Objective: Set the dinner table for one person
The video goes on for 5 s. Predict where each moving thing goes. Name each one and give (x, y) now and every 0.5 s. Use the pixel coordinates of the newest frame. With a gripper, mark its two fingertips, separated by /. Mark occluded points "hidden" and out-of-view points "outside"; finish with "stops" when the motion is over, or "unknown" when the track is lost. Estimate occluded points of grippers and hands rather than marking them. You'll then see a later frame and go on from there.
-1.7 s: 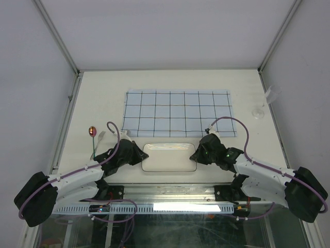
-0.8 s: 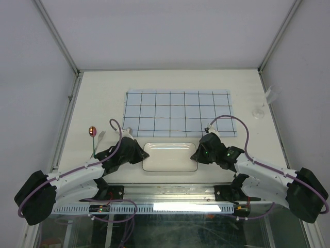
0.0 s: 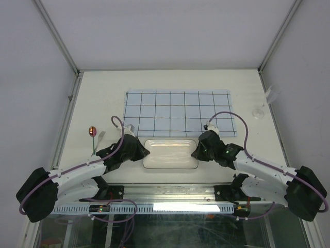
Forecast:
white rectangular plate: (171, 154) (174, 150) (178, 150) (181, 152) (180, 153) (178, 155) (177, 157) stops
robot's left gripper: (148, 152)/(149, 152) (149, 149)/(151, 149) (158, 137)/(159, 137) (162, 141)/(163, 141) (159, 145)/(159, 145) (156, 148)/(157, 148) (154, 151)/(155, 151) (154, 153)/(155, 153) stops
robot's right gripper: (193, 156)/(194, 156) (195, 152)/(195, 152) (196, 151)/(196, 151) (188, 142)/(188, 142) (197, 144)/(197, 144) (202, 150)/(202, 150) (204, 154)/(204, 154) (201, 157)/(210, 159) (197, 158)/(205, 161) (194, 158)/(201, 160) (198, 158)/(198, 158)

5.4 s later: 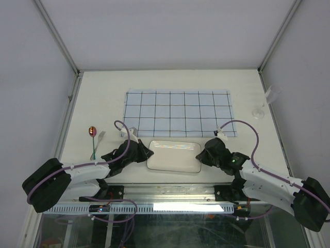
white rectangular plate: (174, 157) (174, 157) (174, 156) (175, 153) (176, 150) (175, 145) (176, 140) (177, 134) (177, 129) (177, 123) (177, 116)
robot's left gripper: (152, 153)/(153, 152) (151, 154)/(152, 153) (151, 153)/(152, 153) (152, 150)/(153, 150) (153, 147)/(154, 147) (153, 142)/(154, 142) (152, 138)/(153, 138) (154, 131)/(155, 131) (156, 125)/(157, 125) (155, 121)/(156, 121) (155, 114)/(156, 114)
robot's right gripper: (198, 158)/(198, 158) (198, 157)/(198, 157) (198, 157)/(199, 157) (199, 154)/(200, 154) (200, 150)/(200, 150) (200, 147)/(200, 147) (199, 141)/(200, 141) (200, 134)/(201, 134) (201, 128)/(201, 128) (199, 124)/(199, 124) (199, 116)/(200, 116)

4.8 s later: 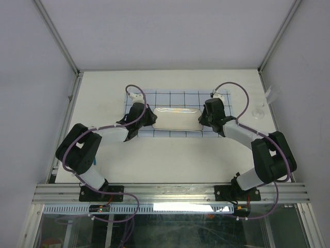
white rectangular plate: (177, 119) (177, 113) (177, 109) (176, 105) (177, 107) stops
robot's left gripper: (156, 117)/(157, 116) (156, 112)/(157, 112) (157, 107)/(158, 107) (156, 100)/(157, 100) (158, 100)/(159, 100) (158, 106)/(158, 106) stops
robot's right gripper: (200, 119)/(200, 119) (199, 114)/(199, 114) (199, 109)/(199, 109) stops

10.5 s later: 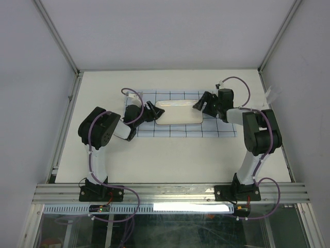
robot's left gripper: (157, 111)/(164, 110) (152, 112)/(159, 110) (148, 104)/(156, 103) (144, 99)/(153, 98) (147, 107)/(155, 105) (148, 109)/(156, 107) (148, 108)/(156, 106) (149, 109)/(157, 107) (150, 109)/(158, 107) (153, 112)/(159, 110) (157, 114)/(158, 113)
robot's right gripper: (195, 107)/(204, 111) (197, 100)/(208, 106) (202, 98)/(215, 104) (208, 94)/(222, 98) (205, 97)/(219, 101) (198, 103)/(212, 106) (197, 105)/(210, 108) stops

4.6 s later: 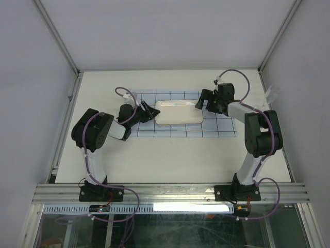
robot's right gripper: (196, 106)/(209, 109) (195, 106)/(209, 109) (195, 107)/(208, 109) (194, 112)/(204, 114) (198, 115)/(202, 115) (201, 110)/(201, 110) (200, 107)/(200, 107) stops

